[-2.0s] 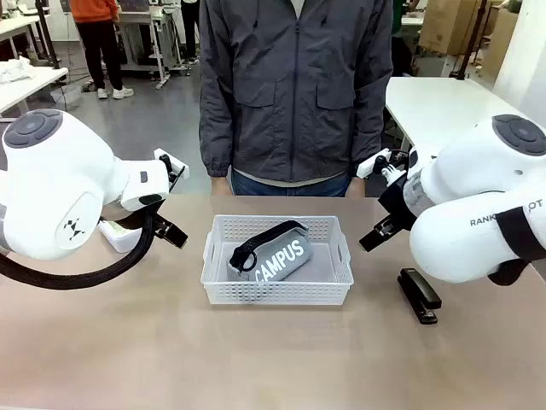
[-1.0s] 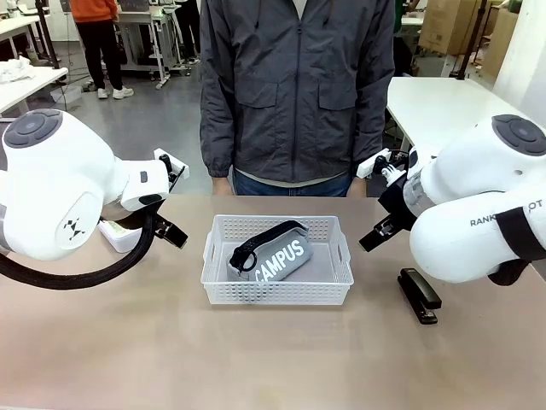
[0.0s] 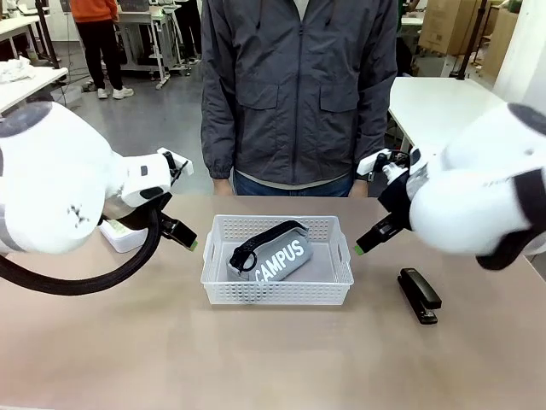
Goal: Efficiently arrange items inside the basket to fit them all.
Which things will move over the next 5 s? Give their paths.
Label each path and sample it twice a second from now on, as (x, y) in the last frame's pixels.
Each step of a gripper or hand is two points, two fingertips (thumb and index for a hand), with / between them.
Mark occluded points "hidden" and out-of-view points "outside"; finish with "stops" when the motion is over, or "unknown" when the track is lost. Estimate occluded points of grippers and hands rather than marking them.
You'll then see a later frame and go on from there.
gray CAMPUS pencil case: (270, 254) (270, 254) (279, 248) (289, 241) (299, 239) (308, 244) (316, 249) stops
hand on the left: (234, 200)/(228, 209) (238, 196)/(232, 205) (257, 198)/(247, 214) (280, 203)/(264, 225) (286, 203)/(269, 227) (268, 196)/(256, 213) (249, 188)/(242, 199) (221, 196)/(216, 206) (216, 198)/(210, 208) (212, 199)/(207, 209) (218, 197)/(212, 208)
hand on the right: (349, 199)/(353, 209) (344, 195)/(350, 205) (327, 193)/(334, 205) (306, 192)/(316, 207) (299, 191)/(309, 206) (310, 191)/(318, 203) (321, 192)/(327, 200) (323, 195)/(328, 204) (322, 196)/(328, 205) (325, 196)/(330, 206) (327, 197)/(332, 208)
robot's left gripper: (191, 246)/(161, 230) (116, 201)/(101, 219) outside outside outside outside outside (24, 189)/(18, 228) (100, 176)/(65, 195) (120, 207)/(82, 207) (120, 205)/(82, 207)
robot's right gripper: (386, 232)/(358, 249) (462, 217)/(449, 202) outside outside stops

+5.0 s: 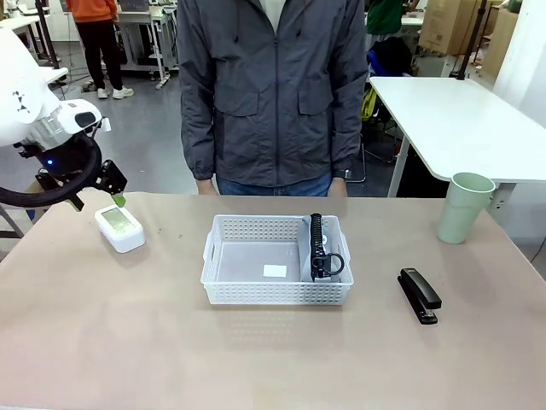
white digital clock: (119, 228) (119, 228) (119, 228) (119, 228) (119, 228) (119, 228) (119, 228) (119, 228) (120, 227) (119, 215) (118, 195)
hand on the left: (218, 197)/(212, 208) (239, 196)/(233, 206) (243, 195)/(237, 205) stops
hand on the right: (327, 197)/(332, 208) (340, 197)/(345, 208) (344, 198)/(349, 208) stops
robot's left gripper: (120, 205)/(82, 207) (118, 217)/(74, 225) (145, 200)/(111, 225) (135, 199)/(100, 219) (132, 208)/(94, 227) (132, 215)/(96, 232) (133, 215)/(97, 232) (134, 222)/(100, 237) (121, 233)/(117, 235) (130, 220)/(115, 225) (139, 188)/(109, 188)

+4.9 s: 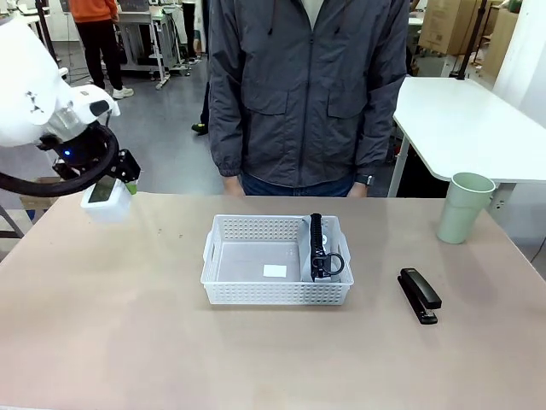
white digital clock: (109, 194) (152, 201) (195, 209) (236, 229) (256, 250) (259, 256) (259, 257) (259, 257) (260, 256) (262, 255) (270, 255)
hand on the left: (245, 196)/(239, 207) (245, 196)/(239, 207) (244, 196)/(238, 207) (244, 196)/(238, 207) (244, 196)/(238, 207) (244, 196)/(238, 207) (244, 196)/(238, 207) (246, 195)/(239, 205) (251, 208)/(240, 223) (258, 231)/(240, 254) (257, 228)/(240, 249)
hand on the right: (346, 199)/(352, 209) (346, 199)/(351, 209) (345, 198)/(350, 209) (344, 198)/(349, 208) (344, 198)/(349, 208) (344, 198)/(349, 208) (344, 198)/(349, 208) (338, 197)/(344, 207) (312, 205)/(323, 222) (276, 219)/(294, 248) (277, 217)/(295, 245)
robot's left gripper: (124, 194)/(115, 194) (164, 201)/(158, 198) (204, 211)/(185, 200) (254, 237)/(236, 223) (287, 264)/(267, 247) (274, 267)/(256, 250) (275, 268)/(255, 250) (257, 246)/(227, 233) (161, 178)/(128, 201) (61, 189)/(60, 222) (52, 210)/(57, 233)

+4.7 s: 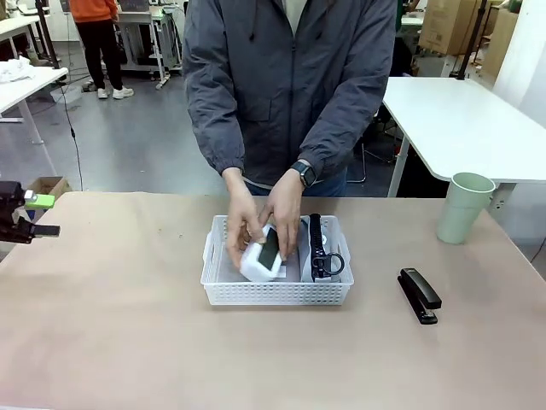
white digital clock: (263, 255) (275, 255) (286, 255) (291, 255) stops
hand on the left: (261, 241)/(240, 266) (255, 219)/(240, 237) (248, 197)/(240, 208) (234, 193)/(228, 201) (213, 199)/(208, 208) (216, 198)/(211, 208) (224, 197)/(219, 208) (240, 197)/(235, 207) (246, 197)/(241, 207) (239, 197)/(234, 208) (236, 198)/(230, 209)
hand on the right: (261, 225)/(282, 259) (288, 213)/(303, 236) (316, 200)/(324, 213) (325, 197)/(331, 205) (323, 198)/(328, 208) (325, 199)/(330, 208) (332, 199)/(337, 208) (345, 199)/(350, 209) (352, 200)/(357, 210) (346, 200)/(352, 210) (343, 200)/(349, 210)
robot's right gripper: outside outside outside (544, 237)/(542, 200) (458, 223)/(425, 212) (429, 245)/(387, 250) (458, 251)/(411, 256) (480, 255)/(430, 261) (458, 282)/(413, 289) (447, 307)/(404, 315) (445, 301)/(404, 308)

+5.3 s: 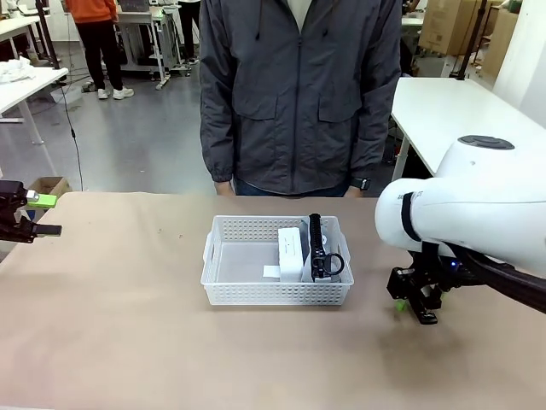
black stapler: (420, 296) (416, 296) (416, 292) (418, 279) (422, 260) (365, 234) (292, 206) (255, 237) (245, 260) (245, 265) (246, 266)
robot's right gripper: (432, 303)/(405, 307) (428, 307)/(410, 310) (427, 307)/(411, 309) (430, 268)/(414, 271) (435, 264)/(418, 268) (413, 250)/(396, 253) (309, 197)/(293, 205) (260, 243)/(248, 254) (256, 260)/(245, 271) (265, 257)/(237, 282) (276, 239)/(247, 259)

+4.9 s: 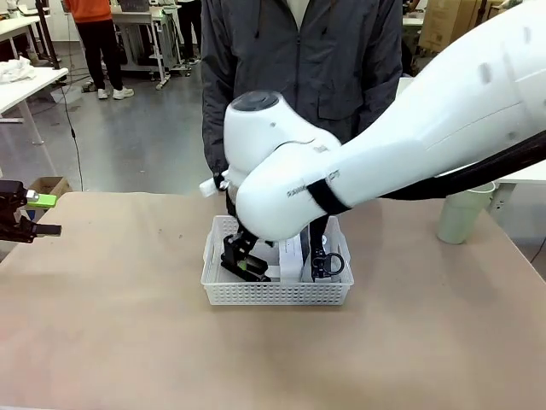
black stapler: (246, 266) (246, 266) (246, 266) (263, 262) (271, 261) stops
hand on the left: outside (248, 179)/(243, 186) (243, 227)/(233, 247) (251, 236)/(247, 257) (252, 201)/(253, 214) (239, 185)/(238, 194) (219, 197)/(214, 207) (212, 201)/(207, 210) (213, 202)/(208, 211) (217, 202)/(212, 211) (229, 200)/(224, 210)
hand on the right: outside (317, 167)/(318, 178) (256, 210)/(260, 241) (239, 220)/(250, 256) (263, 187)/(262, 211) (301, 181)/(300, 191) (311, 195)/(316, 204) (312, 197)/(317, 207) (314, 198)/(320, 207) (319, 198)/(324, 208) (335, 199)/(340, 208)
robot's right gripper: (268, 247)/(243, 266) (359, 233)/(322, 239) (468, 283)/(450, 255) (487, 306)/(480, 272) (484, 300)/(476, 266) (485, 300)/(477, 266) (535, 253)/(533, 230) (542, 236)/(541, 215) (541, 238)/(539, 219) (515, 227)/(508, 233) (497, 235)/(489, 248)

